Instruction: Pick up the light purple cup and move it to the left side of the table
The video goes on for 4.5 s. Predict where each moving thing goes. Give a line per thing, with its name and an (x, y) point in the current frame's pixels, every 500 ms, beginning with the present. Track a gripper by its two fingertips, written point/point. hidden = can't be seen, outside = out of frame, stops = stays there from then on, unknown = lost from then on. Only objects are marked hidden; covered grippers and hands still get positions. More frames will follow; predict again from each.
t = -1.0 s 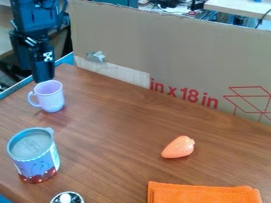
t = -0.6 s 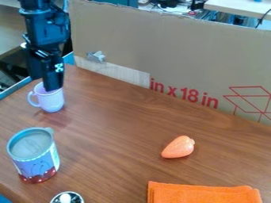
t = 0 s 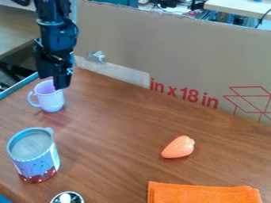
light purple cup: (48, 96) (48, 96) (48, 96) (49, 96) (49, 95) (39, 85) (29, 76) hidden hidden hidden
black robot gripper: (47, 77)/(62, 88) (49, 80)/(65, 91) (48, 86)/(64, 97) (48, 93)/(63, 104) (52, 98)/(59, 104) (45, 92)/(49, 95) (36, 83)/(40, 86) outside outside outside

